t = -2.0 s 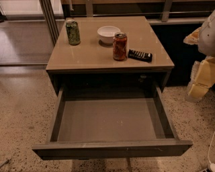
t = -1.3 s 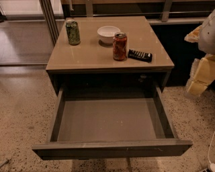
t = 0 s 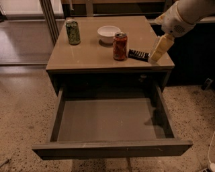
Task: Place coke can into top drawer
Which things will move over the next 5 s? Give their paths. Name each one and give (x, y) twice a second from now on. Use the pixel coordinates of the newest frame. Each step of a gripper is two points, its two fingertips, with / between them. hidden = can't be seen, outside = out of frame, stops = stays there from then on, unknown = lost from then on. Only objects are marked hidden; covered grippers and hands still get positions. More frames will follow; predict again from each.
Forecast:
robot gripper with yellow fingers: (151, 62)/(155, 21) (139, 56)/(146, 19) (137, 56)/(145, 21) (132, 55)/(141, 23) (126, 54)/(134, 23) (122, 55)/(129, 26) (118, 57)/(124, 29) (117, 55)/(121, 34) (118, 54)/(121, 35) (118, 52)/(120, 36) (122, 56)/(123, 39)

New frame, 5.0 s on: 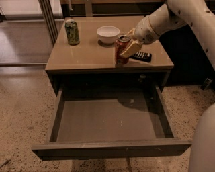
red coke can: (123, 50) (125, 58) (123, 70) (124, 78) (124, 88) (124, 99) (124, 109) (124, 109) (125, 109) (125, 105) (125, 102)
robot gripper with yellow fingers: (122, 56)/(123, 39) (123, 65)/(126, 46) (122, 76)/(124, 58) (122, 84)/(125, 67) (123, 94)/(125, 77) (122, 105)/(124, 88) (122, 116)/(124, 99) (123, 115)/(124, 99) (125, 115)/(125, 99) (124, 112)/(124, 96) (124, 109)/(124, 94)

